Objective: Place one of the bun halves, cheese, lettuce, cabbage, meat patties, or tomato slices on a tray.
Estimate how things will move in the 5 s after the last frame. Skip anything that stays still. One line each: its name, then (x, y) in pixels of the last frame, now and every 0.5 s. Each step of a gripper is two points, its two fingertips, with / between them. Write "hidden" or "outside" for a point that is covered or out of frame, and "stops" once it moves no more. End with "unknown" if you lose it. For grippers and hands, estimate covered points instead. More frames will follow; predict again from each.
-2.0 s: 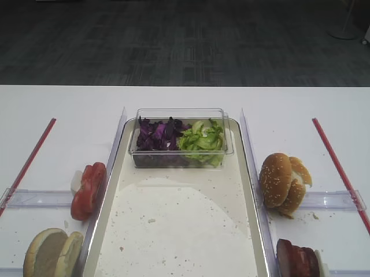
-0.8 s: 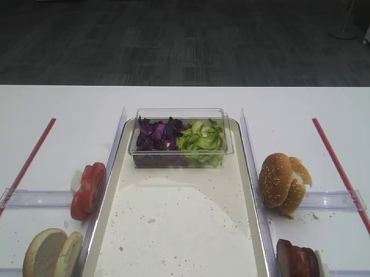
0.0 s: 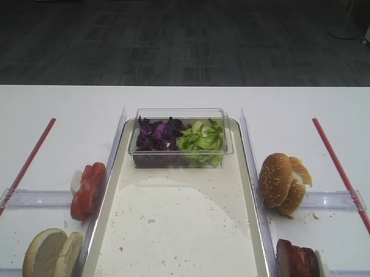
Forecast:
robot's left gripper: outside outside outside outside outside/(13, 252) (9, 266)/(48, 268) outside (46, 262)/(82, 264) (50, 255)/(84, 256) (62, 258)/(93, 260) (65, 256)/(92, 259)

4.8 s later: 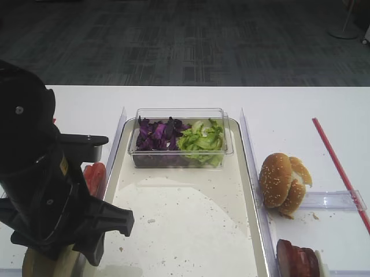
plain bun half: (69, 258) (70, 259) (69, 260) (65, 261) (60, 263) (61, 260) (63, 256) (75, 248) (89, 240) (127, 213) (156, 185)
robot's left gripper: (63, 257)/(93, 259) (67, 255)/(91, 257) (65, 256)/(83, 258) (62, 261)/(78, 263) (59, 269)/(70, 271) (60, 266)/(68, 267) (65, 259)/(72, 260) (69, 246)/(76, 247) (79, 237)/(86, 238) (126, 207)/(132, 209) (157, 180)/(162, 180)

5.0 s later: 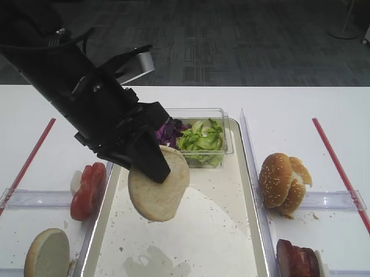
plain bun half: (158, 183) (164, 192) (165, 213) (165, 221) (164, 224) (164, 217) (166, 218) (175, 226) (179, 230) stops
robot's left gripper: (158, 178)/(163, 178) (164, 187)/(168, 187) (166, 209)/(170, 208) (165, 218)/(169, 217) (164, 220)/(168, 220) (165, 214)/(169, 214) (165, 213)/(169, 212) (162, 210)/(172, 209) (155, 207)/(170, 207) (162, 197)/(177, 196) (155, 162)/(172, 162)

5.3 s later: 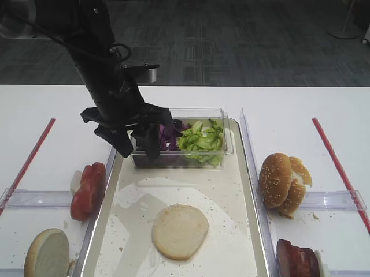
robot's left gripper: (134, 156)/(154, 157) (107, 148)/(127, 148) (57, 138)/(78, 139) (32, 135)/(53, 135) (27, 118)/(48, 119) outside/(18, 57) outside outside outside stops

